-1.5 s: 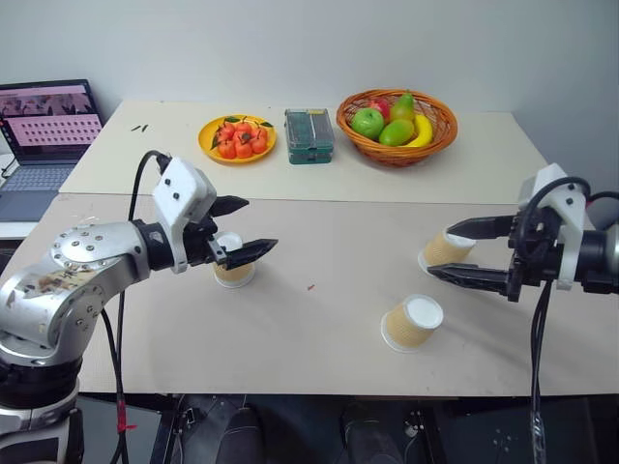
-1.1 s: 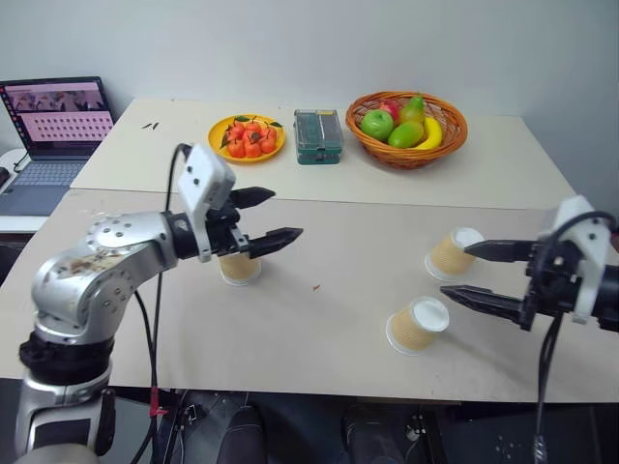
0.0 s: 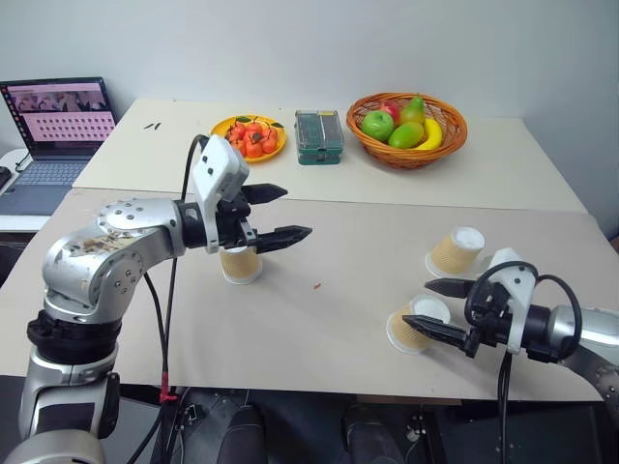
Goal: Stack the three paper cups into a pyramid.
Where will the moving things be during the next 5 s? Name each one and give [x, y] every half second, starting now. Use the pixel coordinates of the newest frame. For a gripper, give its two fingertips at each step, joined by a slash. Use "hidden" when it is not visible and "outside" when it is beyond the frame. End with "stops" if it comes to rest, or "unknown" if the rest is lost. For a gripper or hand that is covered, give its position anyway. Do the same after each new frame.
tan paper cup: [417, 325] [397, 305] [377, 286] [338, 274] [326, 273] [332, 271] stops
tan paper cup: [454, 253] hidden hidden [450, 252] [434, 246] [440, 248] [448, 251] [445, 250] [445, 250] [425, 256] [401, 262]
tan paper cup: [239, 258] [238, 258] [236, 258] [236, 258] [224, 261] [228, 260] stops
left gripper: [288, 191]/[312, 229] [280, 192]/[305, 230] [272, 193]/[298, 231] [261, 195]/[290, 233] [261, 196]/[292, 234] [269, 199]/[299, 237] [280, 201]/[308, 240] [285, 199]/[312, 237] [280, 194]/[309, 233] stops
right gripper: [424, 285]/[401, 317] [406, 272]/[385, 303] [389, 259]/[368, 289] [344, 248]/[331, 279] [334, 247]/[316, 284] [350, 212]/[334, 246] [484, 199]/[451, 221] [490, 228]/[458, 243] [462, 223]/[434, 238] [435, 227]/[413, 246] [404, 233]/[387, 257]

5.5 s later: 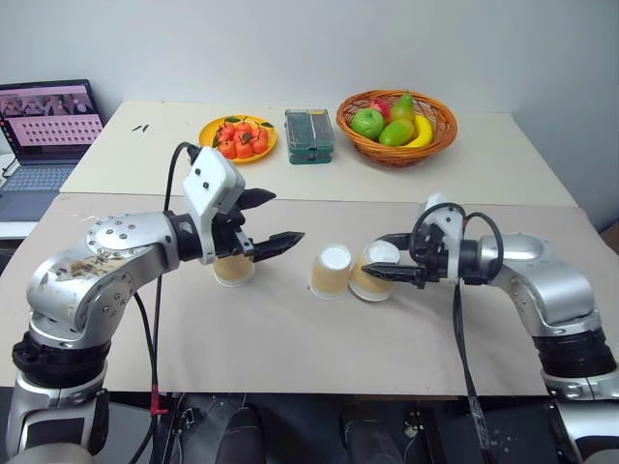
tan paper cup: [232, 259] [232, 259] [232, 259] [232, 259] [232, 259] [231, 260] [228, 261] [227, 261] [231, 259] [232, 255] [237, 233]
left gripper: [277, 195]/[305, 234] [277, 195]/[305, 234] [278, 196]/[306, 235] [280, 198]/[308, 236] [279, 196]/[307, 235] [272, 197]/[301, 235] [261, 201]/[292, 237] [220, 233]/[254, 263] [198, 245]/[237, 266] [207, 245]/[244, 263] [222, 211]/[254, 228]
right gripper: [375, 240]/[361, 268] [367, 238]/[352, 268] [379, 236]/[364, 267] [420, 245]/[404, 276] [422, 255]/[406, 284] [415, 242]/[399, 271] [434, 219]/[417, 250] [405, 191]/[399, 231] [396, 223]/[394, 262] [400, 221]/[398, 260] [404, 219]/[399, 258]

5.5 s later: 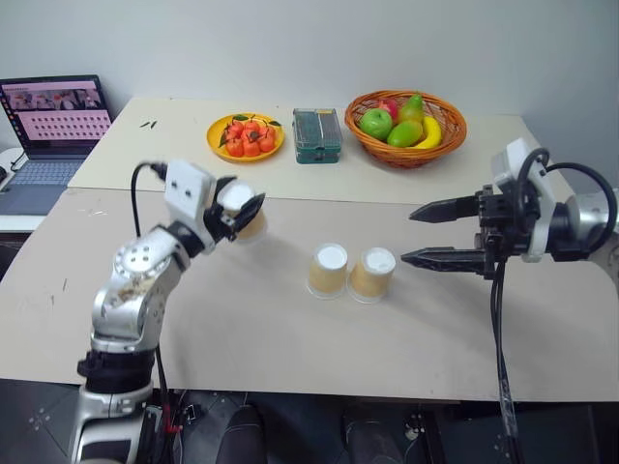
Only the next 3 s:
tan paper cup: [243, 212] [313, 197] [351, 198] [363, 221] [365, 238] [363, 244] [362, 244]
left gripper: [237, 177]/[265, 193] [327, 158]/[344, 189] [372, 159]/[385, 188] [387, 184]/[397, 215] [392, 202]/[399, 236] [388, 179]/[400, 223] [379, 71]/[406, 115]
right gripper: [408, 218]/[400, 257] [418, 231]/[404, 271] [426, 236]/[406, 276] [429, 244]/[406, 281] [430, 244]/[406, 282] [430, 241]/[406, 278] [430, 235]/[406, 273]

